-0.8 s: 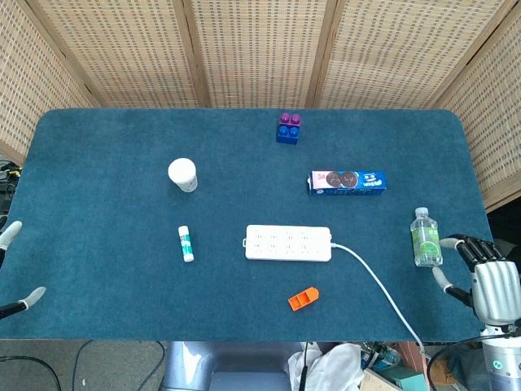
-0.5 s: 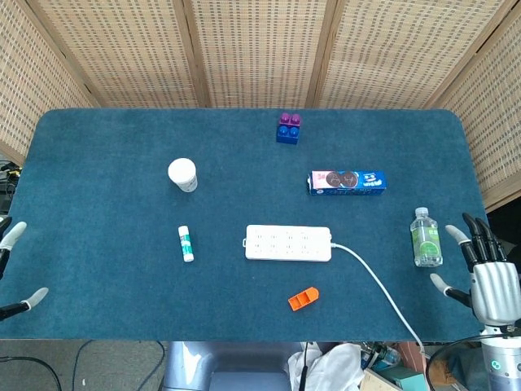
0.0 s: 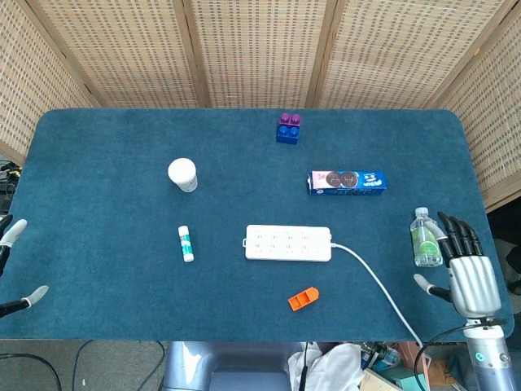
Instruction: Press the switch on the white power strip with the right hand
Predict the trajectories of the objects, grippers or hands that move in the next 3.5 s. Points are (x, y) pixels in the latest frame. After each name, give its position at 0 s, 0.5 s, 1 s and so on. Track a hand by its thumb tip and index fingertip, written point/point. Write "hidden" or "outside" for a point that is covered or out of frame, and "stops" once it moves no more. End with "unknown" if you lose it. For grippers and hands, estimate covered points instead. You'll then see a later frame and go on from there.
right robot hand: (416, 276)/(427, 223) (367, 248)/(353, 214) (342, 252)/(330, 239) (336, 251)/(323, 239) (331, 251)/(319, 239) (330, 252)/(319, 239) (328, 250)/(317, 238) (343, 239)/(330, 223)

